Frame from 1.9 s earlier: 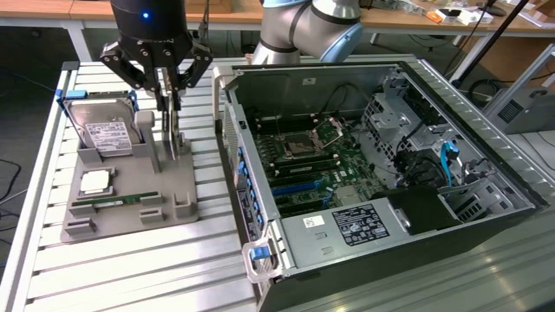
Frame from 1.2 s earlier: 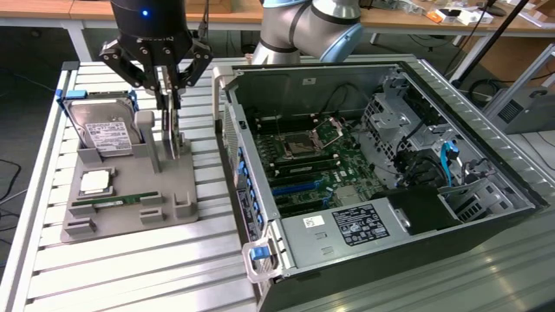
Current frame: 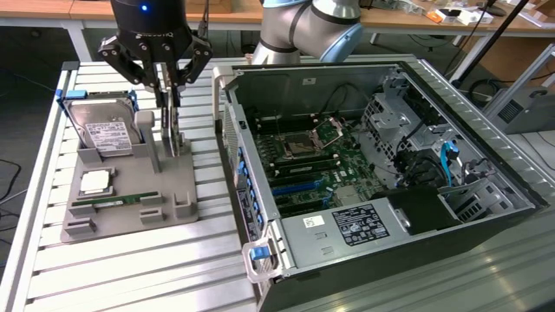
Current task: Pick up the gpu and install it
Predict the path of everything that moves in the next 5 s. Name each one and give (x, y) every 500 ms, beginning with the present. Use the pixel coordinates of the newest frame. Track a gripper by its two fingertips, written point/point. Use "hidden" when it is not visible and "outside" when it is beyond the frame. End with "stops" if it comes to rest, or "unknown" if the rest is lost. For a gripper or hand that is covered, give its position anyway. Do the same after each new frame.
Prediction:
graphics card: (170, 115) (169, 114) (169, 113) (169, 113) (169, 112) (169, 110) (168, 109) (168, 107) (167, 105) stops
gripper: (175, 101)/(163, 102) (175, 101)/(162, 101) (175, 99)/(162, 100) (174, 98)/(162, 99) (174, 97)/(162, 98) (174, 96)/(162, 96) (174, 95)/(161, 95) (173, 93)/(161, 93) (173, 91)/(161, 91) (173, 89)/(160, 89) (173, 87)/(160, 87)

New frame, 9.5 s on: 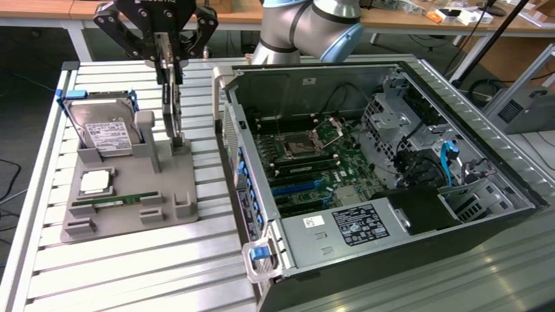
graphics card: (171, 94) (172, 94) (173, 94) (173, 94) (174, 94) (175, 94) (177, 94) (178, 93) (179, 93) stops
gripper: (177, 79)/(164, 79) (178, 79)/(165, 79) (179, 79)/(166, 79) (179, 79)/(166, 79) (180, 79)/(167, 79) (181, 79)/(168, 79) (182, 79)/(169, 79) (183, 78)/(171, 79) (185, 78)/(172, 79) stops

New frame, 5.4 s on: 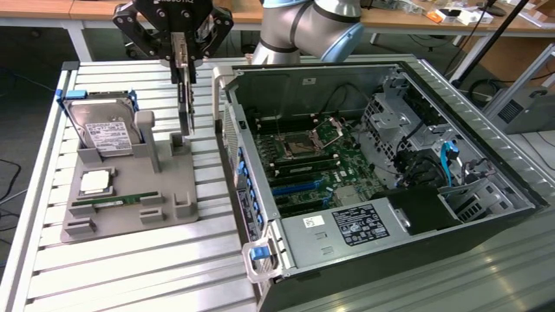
graphics card: (186, 93) (187, 93) (189, 93) (192, 92) (194, 92) (197, 92) (200, 92) (201, 92) stops
gripper: (190, 78)/(177, 78) (192, 78)/(179, 78) (194, 78)/(181, 78) (196, 78)/(183, 78) (198, 78)/(186, 78) (201, 78)/(189, 78) (204, 78)/(192, 78) stops

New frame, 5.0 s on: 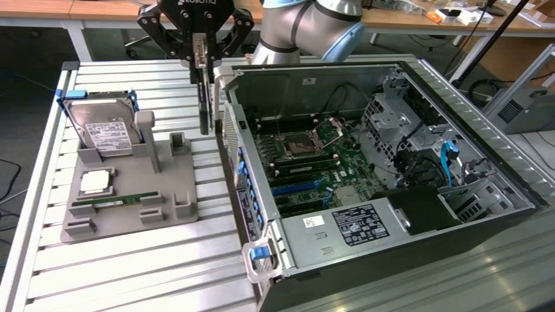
graphics card: (205, 92) (206, 92) (208, 92) (209, 92) (211, 92) (212, 91) (214, 91) stops
gripper: (209, 78)/(196, 78) (210, 78)/(198, 78) (212, 78)/(199, 78) (213, 78)/(201, 78) (214, 78)/(202, 78) (216, 78)/(203, 78) (217, 78)/(205, 78) (218, 78)/(206, 78) stops

